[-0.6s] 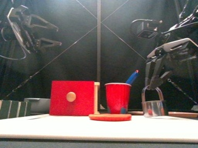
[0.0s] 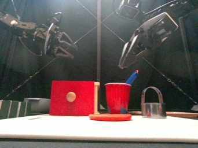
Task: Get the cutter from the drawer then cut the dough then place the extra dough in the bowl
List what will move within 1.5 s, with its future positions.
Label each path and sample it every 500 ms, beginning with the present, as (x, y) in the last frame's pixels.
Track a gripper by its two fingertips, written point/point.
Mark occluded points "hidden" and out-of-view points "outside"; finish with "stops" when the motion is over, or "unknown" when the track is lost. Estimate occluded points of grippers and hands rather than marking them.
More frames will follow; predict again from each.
left gripper: (77, 49)/(73, 57) (87, 84)/(83, 83) stops
right gripper: (122, 68)/(119, 66) (87, 88)/(84, 85) (65, 100)/(63, 98) (70, 99)/(68, 98)

